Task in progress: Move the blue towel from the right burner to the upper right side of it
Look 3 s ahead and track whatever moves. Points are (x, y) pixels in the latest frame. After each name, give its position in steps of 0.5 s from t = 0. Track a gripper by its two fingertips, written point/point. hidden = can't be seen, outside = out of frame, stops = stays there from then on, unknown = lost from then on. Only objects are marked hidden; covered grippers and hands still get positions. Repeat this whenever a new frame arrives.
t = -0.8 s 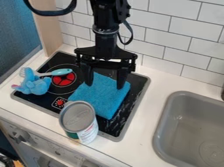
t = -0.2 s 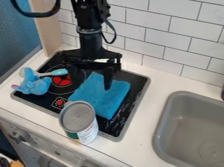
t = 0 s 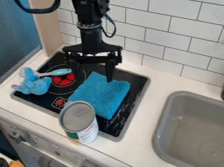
blue towel: (100, 95) (100, 95) (100, 95) (105, 91) (114, 87) (124, 83) (134, 80)
black robot gripper: (77, 81)/(109, 82) (83, 89)/(111, 89) (87, 97)/(112, 96) (94, 95)/(118, 94) (104, 90)/(127, 90) (114, 86)/(137, 86) (124, 82)/(147, 82)

